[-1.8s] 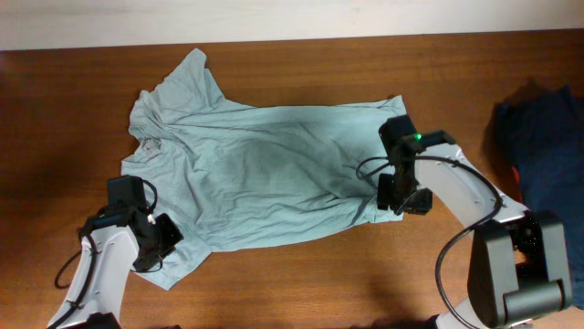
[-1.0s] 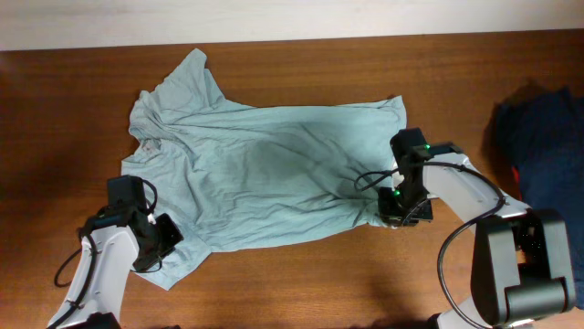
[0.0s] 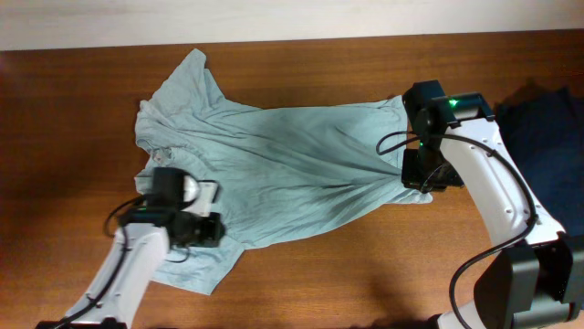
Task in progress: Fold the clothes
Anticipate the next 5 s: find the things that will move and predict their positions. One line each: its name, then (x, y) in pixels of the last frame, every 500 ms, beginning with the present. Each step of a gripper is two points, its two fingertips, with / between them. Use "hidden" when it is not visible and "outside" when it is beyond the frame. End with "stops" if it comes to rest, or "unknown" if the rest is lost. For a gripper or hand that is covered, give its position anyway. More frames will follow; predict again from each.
robot's left gripper: (215, 229)/(223, 230) (242, 242)/(252, 248) (236, 243)/(236, 243) (211, 203)/(211, 203) (206, 203)/(206, 203) stops
robot's right gripper: (427, 188)/(428, 188) (427, 188)/(427, 188) (427, 188)/(427, 188) (427, 188)/(428, 188) (401, 178)/(401, 178) (401, 171)/(430, 172) (393, 203)/(414, 204) (382, 213)/(393, 213) (384, 204)/(404, 205) (382, 200)/(398, 202) (392, 206)/(392, 206)

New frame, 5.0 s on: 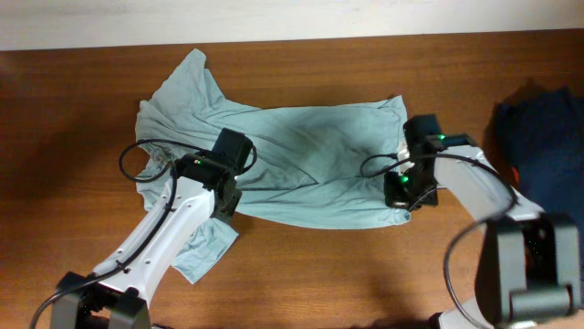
light blue t-shirt: (257, 164) (260, 156) (262, 149) (280, 134) (300, 130) (306, 120) (306, 121) (306, 137) (306, 152) (315, 157) (312, 143)
robot's left gripper: (206, 201)/(206, 201) (206, 201)/(206, 201) (201, 196)/(201, 196) (185, 139)/(185, 139) (111, 72)/(111, 72) (181, 28)/(181, 28) outside outside (119, 62)/(119, 62) (143, 72)/(143, 72) (183, 55)/(183, 55)
robot's right gripper: (392, 206)/(392, 206) (414, 183)/(414, 183) (417, 186)/(417, 186) (450, 120)/(450, 120) (536, 78)/(537, 78) (485, 39)/(486, 39) (480, 11)/(481, 11) (510, 33)/(510, 33) (579, 76)/(579, 76) (524, 80)/(524, 80) (470, 80)/(470, 80)

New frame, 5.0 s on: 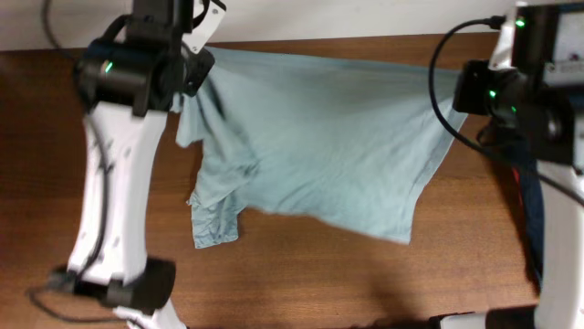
light blue t-shirt: (312, 143) (307, 140) (309, 141) (311, 142) (312, 142) (310, 141) (304, 135) (300, 139) (298, 145) (296, 146) (293, 147)
robot's left gripper: (183, 55)/(183, 55) (214, 49)/(216, 51) (217, 45)/(225, 50) (218, 58)/(234, 67) (225, 81)/(242, 92) (219, 85)/(219, 85) (177, 40)/(177, 40) (151, 34)/(171, 37) (157, 83)/(197, 88) (179, 99)/(205, 101) (188, 96)/(188, 96)
robot's right gripper: (470, 80)/(470, 80) (431, 69)/(431, 69) (448, 51)/(448, 51) (449, 58)/(450, 58) (455, 61)/(456, 62) (455, 62)/(456, 62) (455, 62)/(456, 62) (455, 62)/(456, 62) (436, 75)/(481, 85) (427, 99)/(469, 113) (422, 102)/(463, 115)

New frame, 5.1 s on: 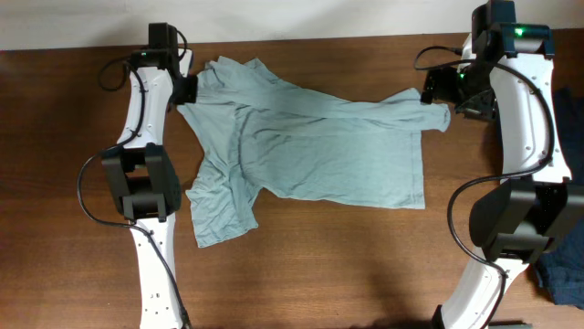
light blue t-shirt: (293, 147) (271, 144) (270, 144) (271, 145) (280, 146) (273, 147) (271, 147) (271, 147) (271, 147) (271, 147) (273, 152)
robot's left gripper: (181, 94)/(181, 94) (135, 69)/(169, 72) (168, 114)/(191, 115) (176, 119)/(198, 120) (176, 128)/(195, 128) (150, 112)/(171, 111) (154, 70)/(178, 72) (143, 127)/(178, 128) (185, 184)/(201, 182) (198, 206)/(198, 206) (183, 220)/(183, 220)
robot's right gripper: (422, 102)/(463, 115) (417, 115)/(456, 127) (395, 154)/(401, 156) (391, 180)/(393, 180) (433, 192)/(433, 192) (423, 162)/(433, 164) (410, 157)/(422, 160) (407, 158)/(419, 161) (403, 153)/(415, 156) (401, 164)/(401, 164) (402, 182)/(403, 182)

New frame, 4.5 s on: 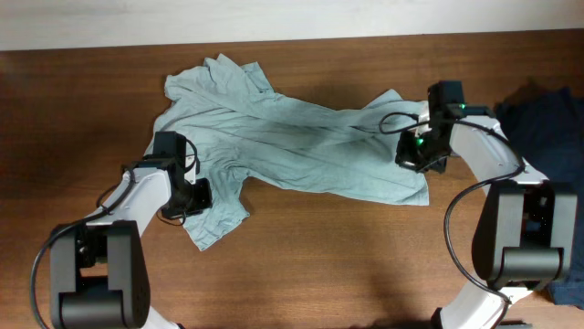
light blue t-shirt: (271, 147) (273, 152) (274, 157) (276, 162) (276, 162) (276, 162) (276, 162) (275, 175) (275, 186) stops
robot's left gripper: (198, 206)/(198, 206) (183, 220)/(183, 220) (161, 240)/(161, 240) (148, 234)/(148, 234) (169, 187)/(173, 186) (190, 190)/(190, 190) (184, 208)/(184, 208) (165, 243)/(165, 243) (145, 217)/(145, 217) (187, 152)/(187, 152) (207, 173)/(207, 173)
robot's right gripper: (401, 164)/(401, 164) (402, 182)/(403, 182) (419, 192)/(419, 192) (426, 196)/(426, 197) (418, 163)/(418, 163) (402, 170)/(402, 170) (405, 186)/(405, 186) (421, 216)/(421, 216) (422, 197)/(423, 197) (401, 146)/(408, 148) (371, 153)/(383, 155)

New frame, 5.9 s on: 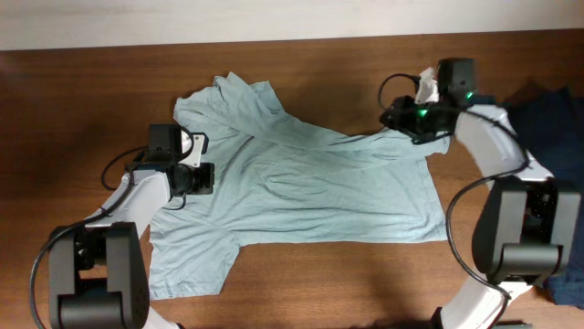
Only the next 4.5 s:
light blue t-shirt: (276, 186) (276, 186) (276, 186) (280, 181) (283, 179) (283, 179) (283, 179) (283, 179) (283, 178) (287, 173)
robot's right gripper: (380, 119)/(395, 126) (353, 130)/(368, 139) (352, 138)/(359, 144) (348, 87)/(348, 87) (370, 98)/(393, 115) (381, 127)/(404, 146) (384, 124)/(407, 144) (387, 119)/(403, 143) (393, 127)/(397, 132) (402, 74)/(403, 74)

